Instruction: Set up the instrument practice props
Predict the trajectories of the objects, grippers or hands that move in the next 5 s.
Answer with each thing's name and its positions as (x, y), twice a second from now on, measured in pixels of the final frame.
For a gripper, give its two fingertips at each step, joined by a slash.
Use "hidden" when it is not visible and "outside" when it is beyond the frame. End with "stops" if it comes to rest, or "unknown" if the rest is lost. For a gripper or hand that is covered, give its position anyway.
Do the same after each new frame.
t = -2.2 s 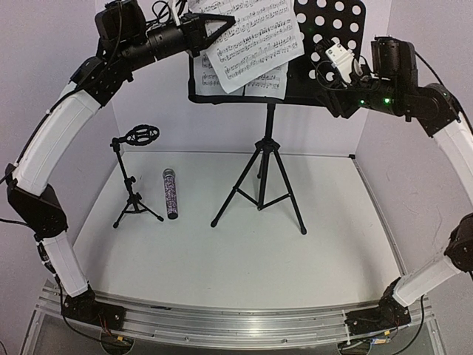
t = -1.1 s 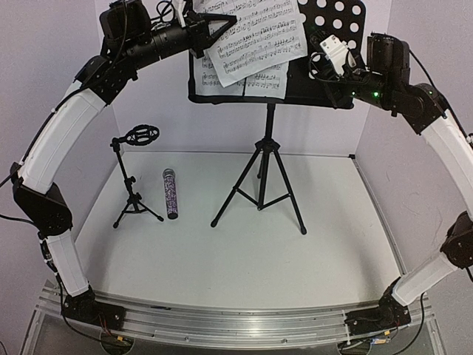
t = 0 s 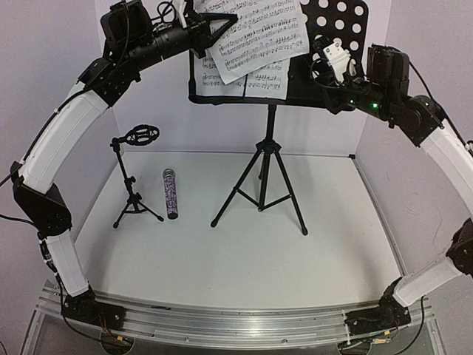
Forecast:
sheet music page: (253, 23) (257, 23) (260, 24) (259, 16) (264, 28) (269, 38) (277, 43) stops
robot's left gripper: (234, 17)/(235, 18) (233, 8)/(234, 8) (244, 23)/(245, 24) (240, 13)/(241, 14) (245, 24)/(245, 24) (254, 39)/(254, 39) (263, 48)/(264, 49) stops
robot's right gripper: (318, 80)/(318, 79) (314, 81)/(314, 80) (309, 81)/(309, 81) (309, 80)/(310, 79) (311, 78)/(311, 78) (310, 77)/(310, 77) (299, 80)/(312, 75) (315, 46)/(336, 32) (327, 27)/(341, 14) (321, 30)/(325, 19) (311, 26)/(313, 20)

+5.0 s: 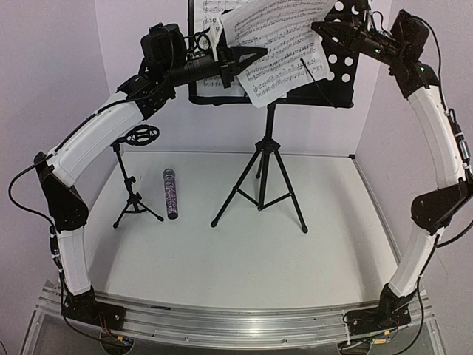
sheet music page: (279, 44) (282, 48) (291, 46) (300, 43) (309, 41) (316, 42) (322, 44) (322, 46) (321, 43) stops
robot's left gripper: (264, 50)/(264, 51) (264, 50)/(264, 51) (262, 50)/(267, 60) (261, 49)/(264, 54) (263, 51)/(264, 52) (276, 62)/(276, 62) (284, 66)/(285, 66) (285, 69)/(285, 69) (284, 66)/(284, 67) (284, 66)/(284, 66) (282, 63)/(282, 63)
robot's right gripper: (312, 26)/(314, 20) (309, 31)/(309, 30) (324, 30)/(324, 30) (331, 40)/(332, 40) (338, 42)/(338, 42) (345, 42)/(345, 42) (353, 45)/(353, 44) (357, 50)/(357, 50) (355, 57)/(367, 52) (341, 70)/(354, 67) (342, 76)/(351, 82)

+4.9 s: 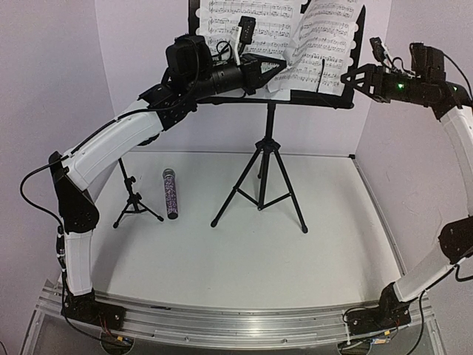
robot's right gripper: (341, 78)/(351, 84) (340, 71)/(347, 78) (342, 77)/(350, 83) (339, 73)/(345, 78) (342, 77)/(342, 77) (345, 78)/(345, 78) (348, 80)/(348, 80) (353, 86)/(353, 86) (354, 89)/(354, 89) stops

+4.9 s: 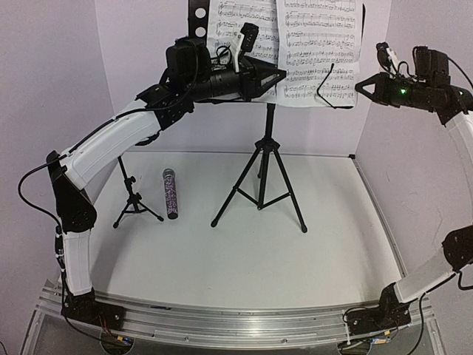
sheet music page: (252, 45) (251, 45) (251, 45) (251, 45) (251, 45) (251, 45) (251, 45) (251, 45) (245, 43) (238, 41) (235, 40)
robot's left gripper: (276, 68)/(283, 73) (255, 37)/(267, 48) outside outside (190, 26)/(204, 31) (186, 92)/(198, 92) (196, 94)/(208, 94) (202, 91)/(210, 91) (207, 93)/(208, 92) (197, 92)/(197, 92) (195, 91)/(196, 91)

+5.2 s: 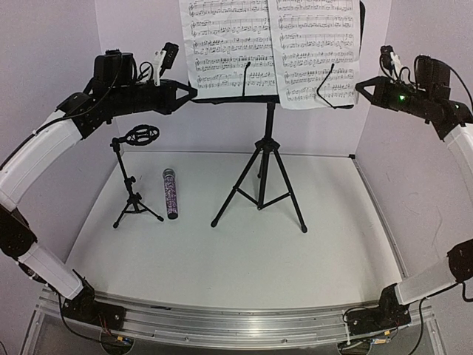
sheet music page: (316, 49) (310, 47) (310, 47) (310, 47) (310, 47) (310, 47) (308, 46) stops
robot's right gripper: (357, 86)/(358, 87) (361, 60)/(378, 62) (356, 6)/(368, 6) outside (349, 9)/(355, 9) (348, 10)/(352, 10) (347, 10)/(347, 10) (350, 12)/(351, 12) (358, 17)/(358, 17) (349, 8)/(355, 8) (340, 13)/(346, 13)

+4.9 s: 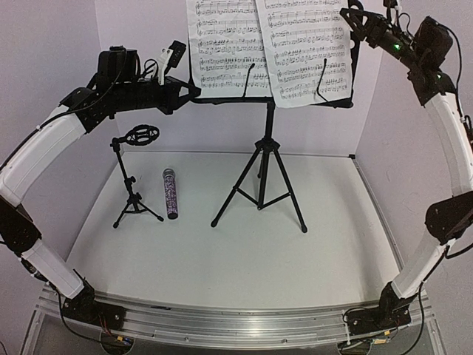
sheet music page: (306, 45) (305, 45) (310, 44) (315, 43) (316, 41) (315, 41) (312, 41) (318, 40) (318, 42) (320, 41) (322, 40)
robot's left gripper: (199, 92)/(199, 92) (199, 92)/(199, 92) (199, 92)/(199, 92) (199, 92)/(199, 93) (195, 92)/(196, 92) (191, 86)/(192, 86) (193, 87)/(194, 87) (193, 87)/(194, 87) (193, 87)/(194, 87) (195, 92)/(195, 93) (195, 93)/(195, 93)
robot's right gripper: (342, 12)/(348, 12) (341, 14)/(344, 14) (342, 19)/(342, 19) (354, 21)/(354, 21) (354, 23)/(354, 23) (350, 27)/(356, 27) (345, 53)/(350, 53) (347, 66)/(347, 66) (352, 62)/(352, 62) stops

